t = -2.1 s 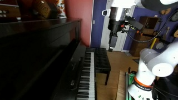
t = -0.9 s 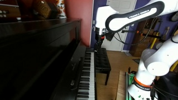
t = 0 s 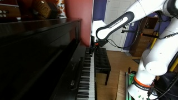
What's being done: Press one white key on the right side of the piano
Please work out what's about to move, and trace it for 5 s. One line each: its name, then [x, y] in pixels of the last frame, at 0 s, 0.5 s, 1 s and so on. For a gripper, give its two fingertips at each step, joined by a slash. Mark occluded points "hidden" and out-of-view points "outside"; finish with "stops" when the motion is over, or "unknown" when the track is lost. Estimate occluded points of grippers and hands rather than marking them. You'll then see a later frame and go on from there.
gripper: [96, 53]/[91, 57] [96, 53]/[93, 57] [95, 56]/[94, 60] [94, 56]/[94, 60] [95, 57]/[94, 61] [94, 60]/[94, 63] [94, 62]/[94, 62] [93, 62]/[93, 62] stops

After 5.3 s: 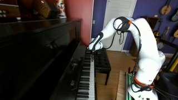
gripper: [92, 62]/[92, 62] [92, 62]/[92, 62] [92, 62]/[92, 62] [92, 62]/[92, 62] [92, 62]/[92, 62] [92, 62]/[92, 62] [91, 60]/[91, 60] [91, 56]/[91, 58] [92, 52]/[92, 55] [93, 49]/[93, 53] [94, 47]/[94, 50]

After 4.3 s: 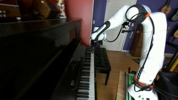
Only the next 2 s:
gripper: [93, 50]/[92, 53] [94, 48]/[93, 51] [95, 46]/[94, 49] stops

